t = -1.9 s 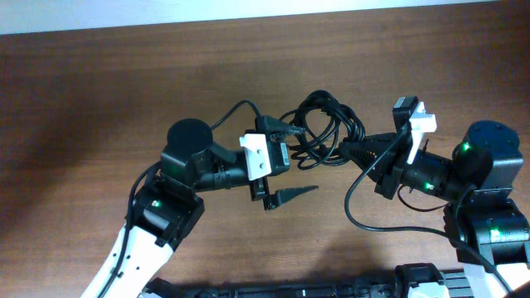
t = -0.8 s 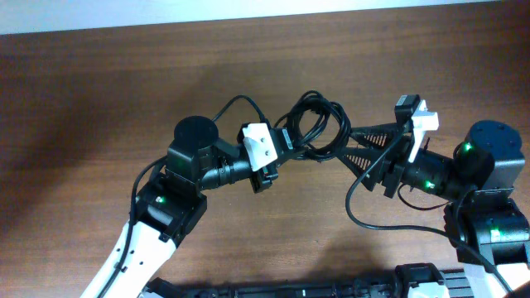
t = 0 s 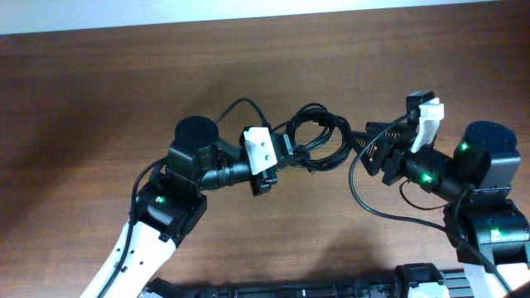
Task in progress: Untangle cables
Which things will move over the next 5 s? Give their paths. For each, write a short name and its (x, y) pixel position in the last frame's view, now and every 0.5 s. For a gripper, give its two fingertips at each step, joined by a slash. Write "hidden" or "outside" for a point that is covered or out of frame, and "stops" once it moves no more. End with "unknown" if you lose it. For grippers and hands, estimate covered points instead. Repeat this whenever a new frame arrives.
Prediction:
tangled black cable bundle: (320, 138) (321, 130) (321, 127) (321, 123) (322, 118) (325, 116) (327, 117) (324, 117) (318, 119) (322, 128) (321, 125)
robot's left gripper: (307, 151)/(308, 153) (312, 150)/(312, 151) (305, 148)/(305, 148) (302, 149)/(302, 149) (301, 150)/(301, 150) (306, 155)/(306, 155) (309, 158)/(309, 158) (304, 149)/(304, 149) (295, 141)/(295, 141) (302, 150)/(302, 150) (301, 145)/(301, 145)
robot's right gripper: (349, 134)/(366, 126) (351, 136)/(352, 136) (351, 131)/(351, 131) (353, 120)/(353, 120) (356, 107)/(356, 107) (362, 97)/(362, 97) (367, 92)/(367, 92) (372, 102)/(373, 103) (370, 102)/(390, 105) (354, 117)/(373, 111) (355, 120)/(368, 115)

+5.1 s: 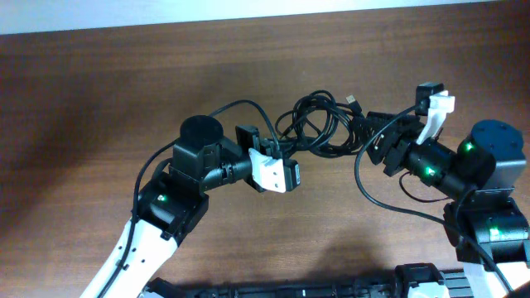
tangled black cable bundle: (321, 125) (321, 121) (325, 122) (330, 115) (305, 105) (281, 95) (298, 110) (326, 131) (321, 129) (315, 126) (309, 124)
robot's left gripper: (300, 144)/(300, 144) (300, 140)/(300, 140) (299, 149)/(299, 149) (295, 142)/(295, 142) (285, 130)/(285, 130) (270, 125)/(270, 125) (284, 126)/(284, 126) (298, 143)/(298, 143) (287, 139)/(287, 139) (289, 141)/(289, 141) (275, 125)/(275, 125)
robot's right gripper: (354, 121)/(366, 116) (359, 120)/(360, 120) (365, 112)/(365, 112) (375, 104)/(375, 104) (374, 104)/(375, 105) (381, 98)/(389, 105) (364, 107)/(389, 107) (353, 121)/(374, 109) (349, 133)/(364, 119) (345, 143)/(351, 136) (341, 148)/(354, 133)

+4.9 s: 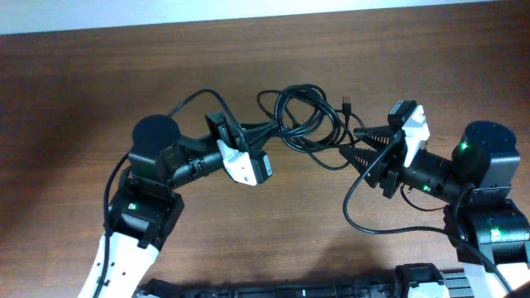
tangled black cable bundle: (310, 123) (308, 127) (309, 127) (307, 116) (294, 99) (255, 72) (307, 127) (316, 150) (307, 152) (310, 167) (311, 173)
robot's left gripper: (277, 126)/(277, 126) (279, 131)/(279, 131) (278, 131)/(278, 131) (274, 134)/(274, 134) (251, 109)/(251, 109) (230, 99)/(230, 99) (270, 135)/(270, 135) (283, 154)/(283, 154) (267, 152)/(267, 152) (271, 174)/(271, 174) (270, 167)/(270, 167)
robot's right gripper: (341, 148)/(354, 133) (342, 144)/(350, 133) (346, 136)/(346, 136) (376, 110)/(376, 110) (388, 109)/(388, 109) (395, 106)/(399, 106) (353, 143)/(381, 123) (347, 160)/(370, 135) (346, 163)/(370, 135) (345, 163)/(369, 133) (353, 151)/(353, 151)

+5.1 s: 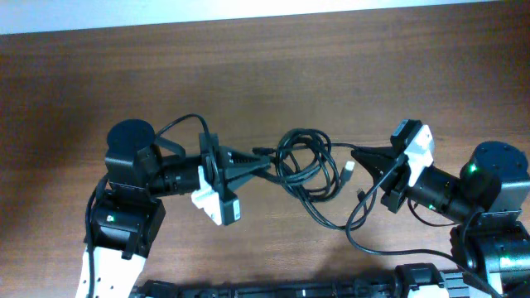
tangled black cable bundle: (311, 170) (295, 140) (278, 116) (274, 103) (283, 104) (302, 145) (314, 159) (324, 168) (327, 174) (327, 161) (337, 146)
robot's left gripper: (269, 163)/(269, 163) (247, 121)/(247, 121) (236, 112)/(236, 112) (236, 110)/(236, 110) (239, 106)/(239, 106) (266, 141)/(266, 141) (280, 149)/(280, 149) (296, 162)/(296, 162) (302, 160)/(302, 160) (299, 125)/(300, 178) (295, 118)/(307, 175)
robot's right gripper: (354, 150)/(354, 150) (362, 139)/(362, 139) (345, 154)/(379, 123) (345, 152)/(379, 125) (346, 147)/(378, 127) (344, 151)/(374, 129) (336, 169)/(358, 140) (335, 168)/(349, 147) (341, 156)/(341, 155) (347, 139)/(348, 139) (358, 126)/(359, 125)

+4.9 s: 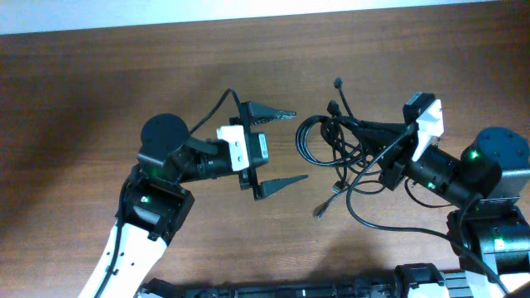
tangled black cable bundle: (338, 146) (331, 151) (323, 156) (319, 161) (318, 164) (317, 167) (316, 170) (317, 160) (318, 153) (322, 148) (323, 146)
robot's left gripper: (296, 117)/(307, 176) (295, 119)/(307, 174) (304, 126)/(315, 182) (306, 122)/(316, 178) (306, 121)/(317, 178) (306, 140)/(312, 165) (309, 152)/(310, 153) (304, 127)/(316, 180) (304, 125)/(316, 179) (313, 129)/(323, 185) (310, 129)/(323, 181)
robot's right gripper: (359, 126)/(359, 126) (348, 131)/(349, 131) (343, 143)/(343, 142) (341, 148)/(342, 147) (341, 149)/(341, 148) (342, 148)/(342, 148) (342, 147)/(342, 146) (345, 137)/(345, 137) (349, 128)/(349, 127) (351, 123)/(352, 123) (360, 109)/(360, 109)

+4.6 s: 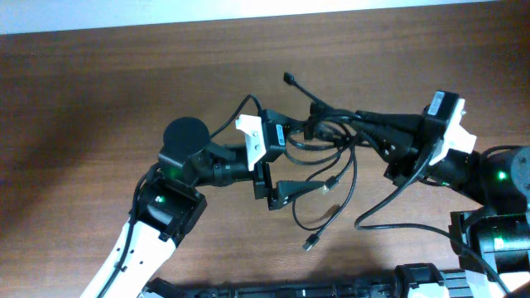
tangled black cable bundle: (323, 147) (323, 146) (322, 145) (320, 153) (323, 155) (308, 141) (308, 144) (308, 146) (306, 146) (304, 142) (291, 125)
robot's left gripper: (312, 130)/(323, 184) (310, 126)/(324, 179) (314, 125)/(324, 182) (318, 139)/(322, 164) (319, 148)/(319, 148) (290, 126)/(291, 126) (296, 135)/(296, 136) (296, 135)/(296, 136) (296, 136)/(296, 137) (286, 124)/(286, 124) (270, 106)/(271, 106)
robot's right gripper: (355, 115)/(356, 115) (359, 111)/(359, 111) (354, 116)/(354, 116) (349, 125)/(349, 124) (341, 144)/(353, 111) (338, 144)/(357, 108) (339, 139)/(355, 110) (340, 130)/(348, 113) (340, 129)/(340, 129) stops

